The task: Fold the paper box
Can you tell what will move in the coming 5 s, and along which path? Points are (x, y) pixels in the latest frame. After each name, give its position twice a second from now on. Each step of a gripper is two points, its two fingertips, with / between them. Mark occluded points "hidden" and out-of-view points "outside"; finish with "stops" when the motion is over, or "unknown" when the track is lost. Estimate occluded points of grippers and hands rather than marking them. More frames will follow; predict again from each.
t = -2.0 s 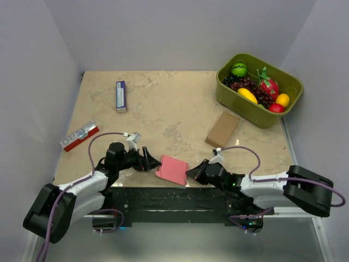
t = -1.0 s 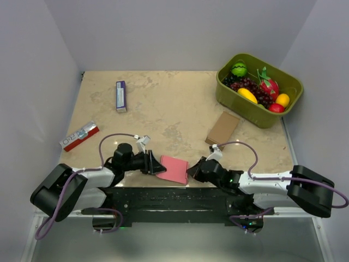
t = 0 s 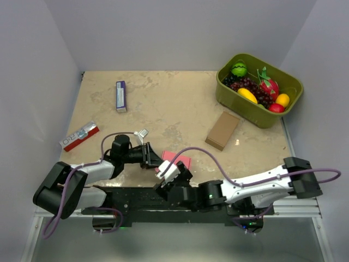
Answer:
pink paper box: (175, 164) (173, 170) (173, 171) (175, 163) (174, 155) (171, 151) (171, 151) (172, 149) (171, 152) stops
robot's left gripper: (164, 165)/(166, 163) (162, 174)/(163, 172) (160, 175)/(163, 169) (144, 154)/(151, 151) (126, 129)/(139, 132) (125, 131)/(138, 134) (125, 131)/(139, 134) (135, 136)/(146, 141) (145, 133)/(153, 141) (152, 136)/(157, 143) (155, 138)/(158, 142)
robot's right gripper: (160, 183)/(174, 168) (166, 182)/(175, 170) (174, 177)/(177, 173) (176, 161)/(180, 157) (174, 157)/(176, 152) (171, 154)/(173, 149) (171, 156)/(176, 145) (172, 152)/(174, 148) (172, 156)/(173, 151) stops

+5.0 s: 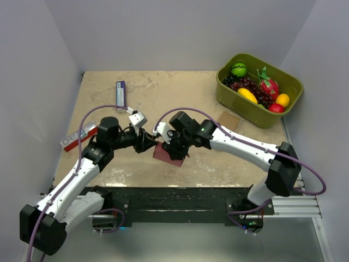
robot's left gripper: (155, 139)/(158, 142) (158, 141)/(158, 141) (159, 142)/(159, 142) (159, 147)/(159, 147) (159, 148)/(159, 148) (158, 149)/(158, 149) (158, 149)/(158, 149) (159, 148)/(159, 148) (159, 148)/(159, 148) (160, 147)/(160, 147) (162, 147)/(162, 147)

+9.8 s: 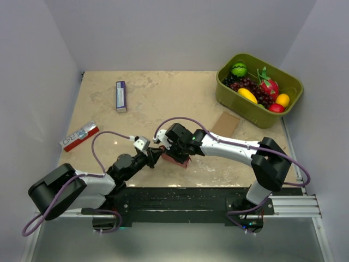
robot's left gripper: (162, 149)/(163, 150) (164, 150)/(164, 150) (163, 148)/(163, 148) (150, 139)/(161, 146) (153, 143)/(163, 152) (157, 145)/(163, 152) (160, 143)/(165, 149) (162, 146)/(163, 147) (163, 145)/(163, 145) (159, 141)/(164, 147) (158, 138)/(163, 144)

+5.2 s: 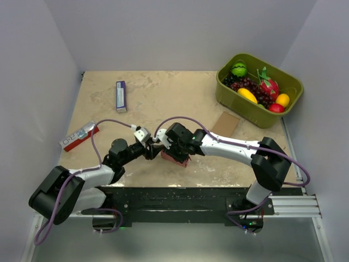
robot's left gripper: (158, 139)/(164, 146) (161, 144)/(162, 145) (162, 145)/(162, 145) (163, 145)/(163, 145) (162, 147)/(162, 147) (163, 146)/(163, 146) (164, 145)/(164, 145) (164, 149)/(164, 149) (165, 150)/(165, 150) (166, 150)/(166, 150) (168, 150)/(168, 150)
robot's right gripper: (177, 159)/(179, 155) (177, 159)/(179, 155) (177, 159)/(179, 155) (177, 159)/(179, 155) (177, 159)/(179, 155) (177, 159)/(179, 155) (177, 159)/(179, 155) (175, 155)/(184, 145) (190, 152)/(203, 146) (191, 154)/(198, 150) (191, 164)/(197, 160)

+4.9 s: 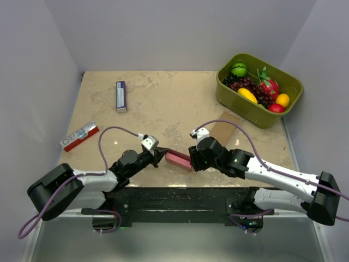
robot's right gripper: (191, 163)/(198, 159) (193, 165)/(199, 162) (196, 163)/(196, 162) (191, 166)/(202, 160) (192, 162)/(197, 160) (194, 163)/(196, 162) (192, 164)/(192, 164) (191, 164)/(191, 164) (191, 164)/(191, 164) (196, 162)/(196, 162) (196, 162)/(197, 162)

